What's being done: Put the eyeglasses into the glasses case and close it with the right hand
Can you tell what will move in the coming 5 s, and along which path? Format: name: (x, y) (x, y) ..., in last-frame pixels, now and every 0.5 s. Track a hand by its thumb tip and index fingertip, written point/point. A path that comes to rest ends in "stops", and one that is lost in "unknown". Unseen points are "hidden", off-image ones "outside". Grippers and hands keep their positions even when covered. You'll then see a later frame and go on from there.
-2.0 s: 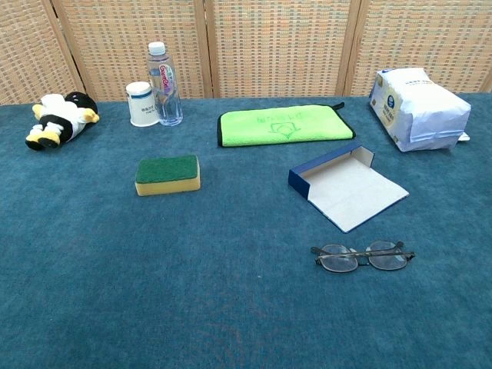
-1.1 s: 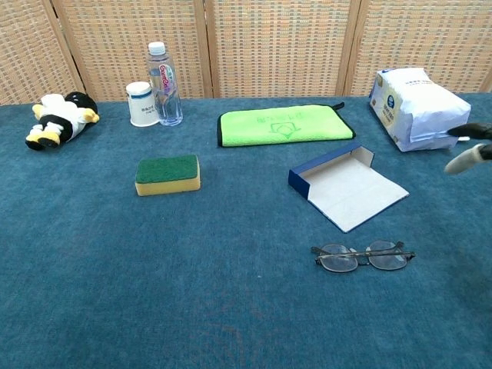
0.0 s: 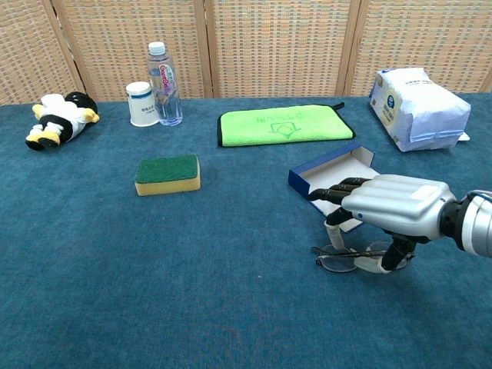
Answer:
dark-framed eyeglasses: (363, 257) (361, 254) (346, 191) (351, 157) (350, 161) (359, 165) (360, 171) (353, 178) (345, 181) (336, 177) (336, 177)
right robot hand: (354, 262)/(341, 249) (358, 256)/(357, 252) (347, 194)/(345, 190) (353, 158)/(353, 155) (351, 162)/(351, 158) (362, 165)/(361, 161) (364, 173)/(364, 168) (356, 180)/(355, 175) (347, 183)/(347, 179) (344, 184)/(331, 171) (336, 144)/(294, 121)

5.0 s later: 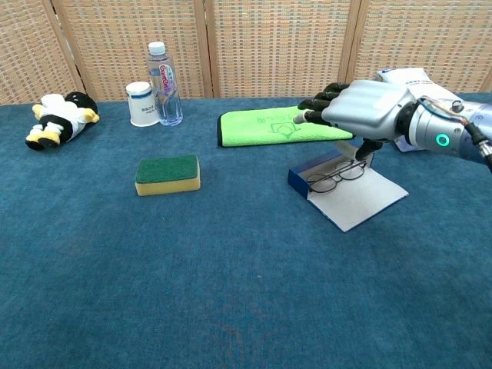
dark-framed eyeglasses: (336, 177) (336, 177) (341, 178) (363, 185) (378, 194) (378, 194) (378, 194) (378, 194) (378, 194) (377, 190) (377, 189)
blue glasses case: (347, 186) (347, 186) (351, 188) (370, 197) (380, 205) (380, 205) (380, 205) (380, 205) (380, 205) (379, 199) (377, 189)
right robot hand: (336, 144)/(294, 121) (317, 128)/(292, 137) (324, 143)/(312, 159) (370, 147)/(356, 152) (392, 172)/(348, 132) (396, 225)/(346, 173) (388, 238)/(344, 198) (386, 246)/(345, 211) (386, 247)/(348, 214) (384, 238)/(353, 214) (379, 214)/(361, 196)

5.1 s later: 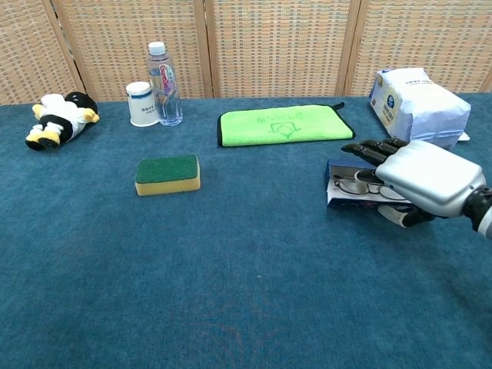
dark-framed eyeglasses: (377, 189) (377, 189) (382, 203) (396, 227) (397, 234) (395, 234) hidden hidden hidden hidden hidden
blue glasses case: (377, 187) (377, 189) (383, 201) (399, 226) (401, 233) (395, 230) (392, 228) stops
right robot hand: (378, 208)/(362, 192) (377, 214)/(374, 202) (394, 219)/(390, 207) (427, 235)/(419, 224) (420, 232)/(403, 222) (408, 226)/(376, 209) (409, 222)/(350, 181) (423, 224)/(341, 163) (437, 255)/(352, 217) (409, 246)/(358, 222) (417, 246)/(353, 210)

